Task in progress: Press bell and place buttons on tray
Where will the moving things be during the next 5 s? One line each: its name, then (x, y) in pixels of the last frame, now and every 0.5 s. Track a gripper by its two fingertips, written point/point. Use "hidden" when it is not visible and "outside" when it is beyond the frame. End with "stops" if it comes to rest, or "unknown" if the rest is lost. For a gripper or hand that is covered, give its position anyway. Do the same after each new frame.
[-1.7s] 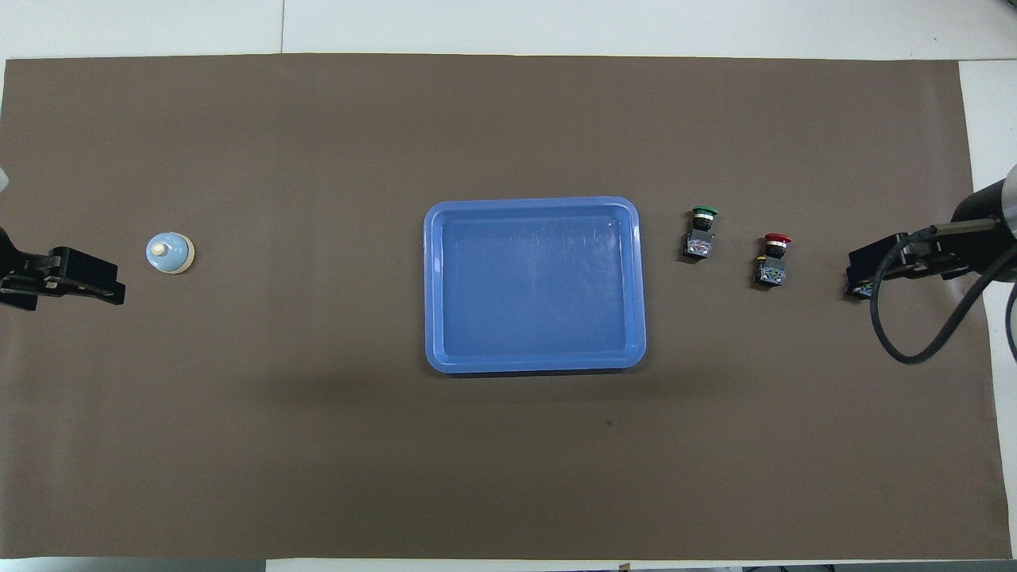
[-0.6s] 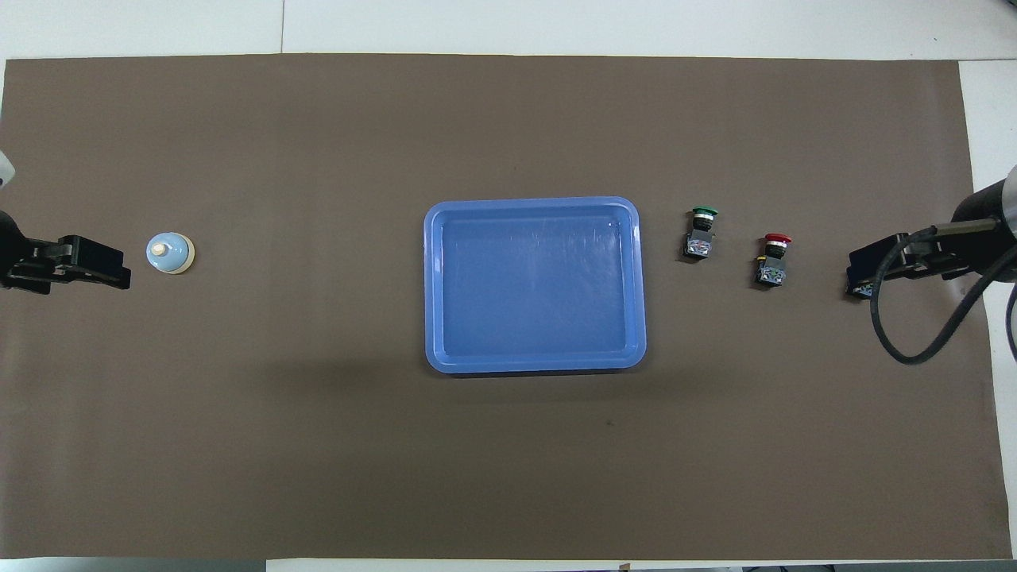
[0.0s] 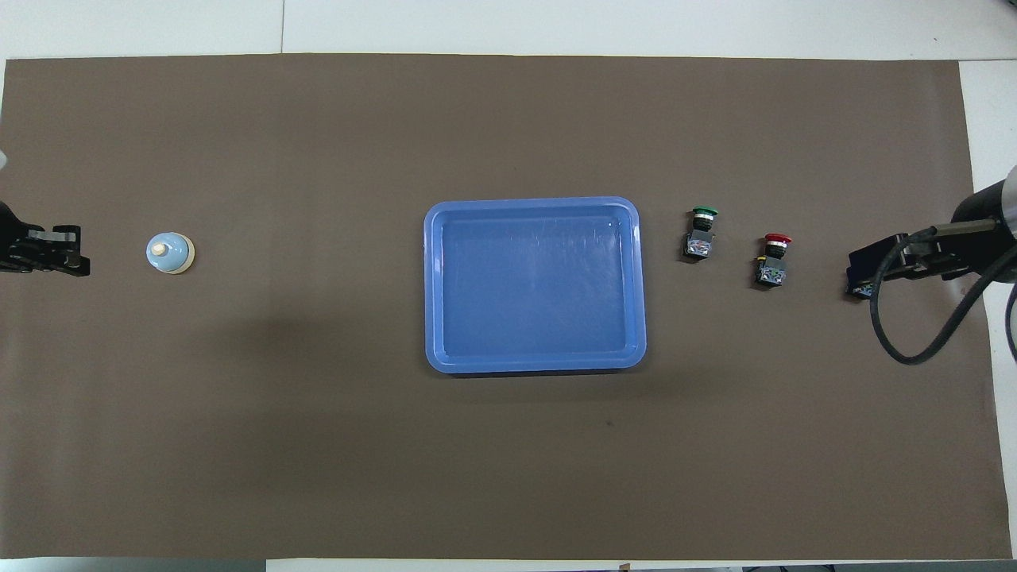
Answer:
robot's left gripper: (71, 263)/(70, 263) (109, 243)/(109, 243) (144, 241)/(143, 241) (145, 247)/(129, 249) (108, 269)/(31, 276) (130, 266)/(54, 270) (132, 274)/(56, 279) (126, 280)/(49, 285) (125, 281)/(47, 286) (127, 281)/(50, 285) (114, 279)/(33, 283)
robot's right gripper: (944, 269)/(857, 277) (944, 269)/(857, 277) (943, 269)/(857, 277) (944, 269)/(857, 277) (944, 269)/(857, 277) (953, 272)/(866, 277) (923, 259)/(839, 266) (770, 253)/(705, 253) (733, 245)/(679, 241) (716, 244)/(681, 242) (707, 245)/(683, 244)

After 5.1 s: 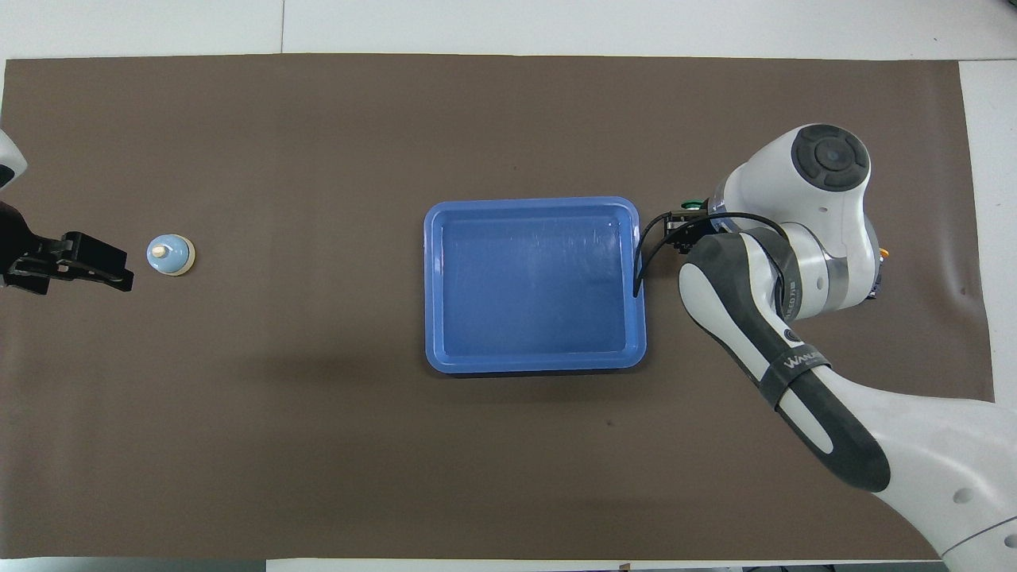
green-capped push button: (691, 226) (635, 252) (594, 273) (594, 275) (594, 275) (594, 275) (594, 275) (594, 275) hidden hidden hidden
red-capped push button: hidden hidden (772, 261) (772, 261) (772, 261) (772, 261) (773, 261) (749, 238) hidden hidden hidden
robot's right gripper: (703, 241)/(679, 241) (625, 257)/(599, 258) (605, 281)/(581, 282) (645, 275)/(590, 272) (810, 235)/(747, 231) (813, 253)/(757, 248) (786, 266)/(755, 262) (765, 247)/(740, 246) (615, 261)/(588, 260) (547, 283)/(522, 281) (550, 290)/(519, 287)

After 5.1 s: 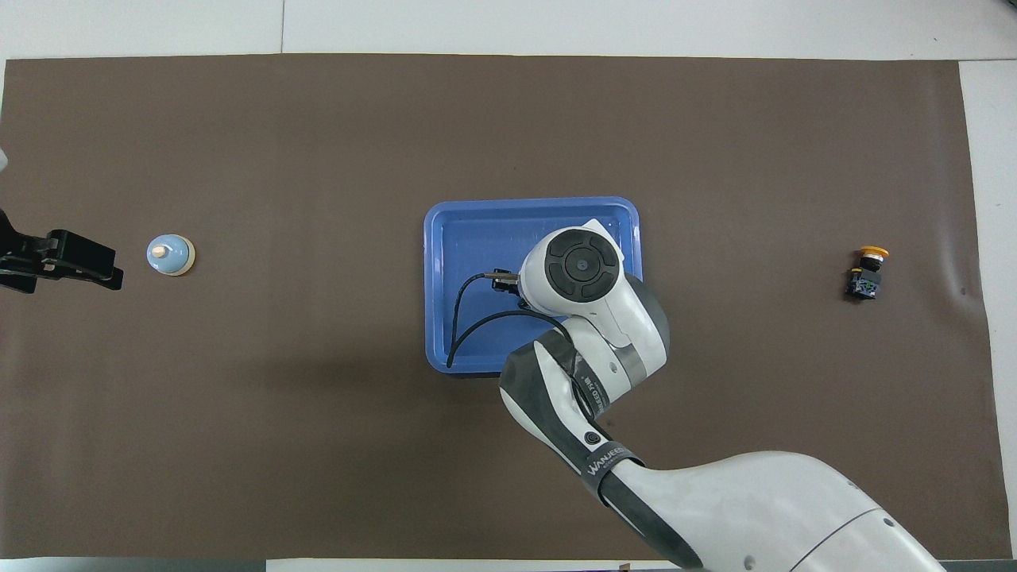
yellow-capped push button: (868, 273) (868, 273) (868, 273) (868, 273) (868, 273) (853, 268) (779, 241) (729, 222) hidden hidden hidden
robot's right gripper: (553, 291)/(517, 285) (659, 248)/(596, 233) (871, 221)/(806, 215) (900, 256)/(841, 248) (901, 277)/(845, 267) (873, 280)/(849, 276) (849, 245)/(822, 244) (675, 246)/(646, 244) (539, 285)/(512, 283) (499, 285)/(475, 284) (502, 291)/(466, 284)

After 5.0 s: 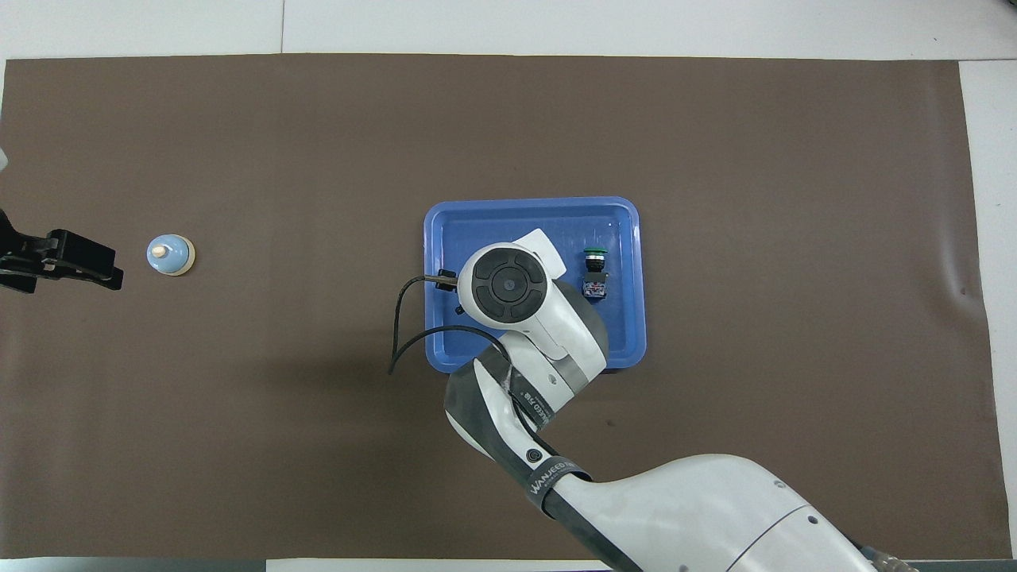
robot's left gripper: (102, 277)/(20, 282) (102, 277)/(20, 282) (102, 277)/(20, 282) (102, 277)/(20, 282) (102, 277)/(20, 282) (102, 277)/(20, 282) (102, 277)/(20, 281) (65, 250)/(38, 253) (122, 234)/(121, 234) (137, 244)/(130, 245) (155, 245)/(129, 249)
robot's right gripper: (502, 291)/(466, 284) (567, 251)/(507, 228) (756, 207)/(686, 203) (879, 221)/(802, 226) (957, 278)/(866, 287) (964, 264)/(876, 272) stops

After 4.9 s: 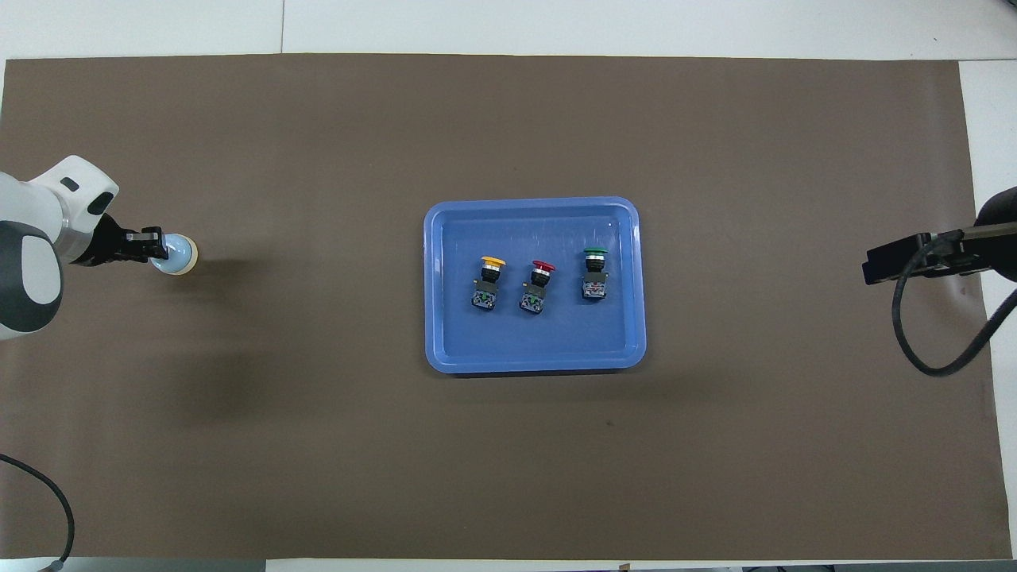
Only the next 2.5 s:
robot's left gripper: (152, 246)/(133, 249) (118, 228)/(51, 237) (70, 255)/outside (75, 255)/outside (97, 262)/(17, 266) (106, 259)/(25, 261)

